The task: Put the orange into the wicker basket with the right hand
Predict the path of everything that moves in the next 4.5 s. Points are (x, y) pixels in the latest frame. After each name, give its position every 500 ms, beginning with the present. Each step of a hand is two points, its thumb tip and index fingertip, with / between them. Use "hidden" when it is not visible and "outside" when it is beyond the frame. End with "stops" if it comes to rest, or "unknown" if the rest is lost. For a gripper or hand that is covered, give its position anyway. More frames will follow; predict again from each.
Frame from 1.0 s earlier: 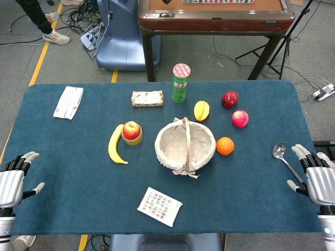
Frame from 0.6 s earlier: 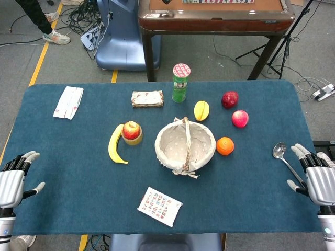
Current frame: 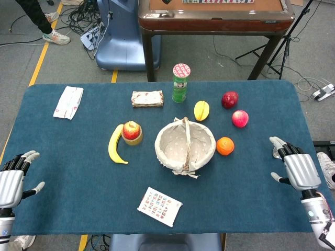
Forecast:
orange: (225, 146) (225, 146) (225, 146) (224, 146) (227, 139) (223, 133) (201, 138) (180, 143) (171, 147) (172, 146)
left robot hand: (44, 183)/(39, 154) (42, 184)/(37, 155) (39, 185)/(33, 156) (38, 185)/(31, 156) (37, 185)/(30, 156) (38, 185)/(31, 156) (39, 185)/(33, 156) (39, 183)/(33, 155) (41, 183)/(36, 154) (45, 183)/(40, 154)
right robot hand: (272, 174)/(270, 138) (244, 164)/(236, 130) (233, 158)/(224, 127) (226, 156)/(219, 134) (227, 149)/(221, 129) (224, 145)/(216, 122) (213, 150)/(201, 122) (220, 146)/(210, 111) (270, 158)/(270, 122) (281, 178)/(283, 142)

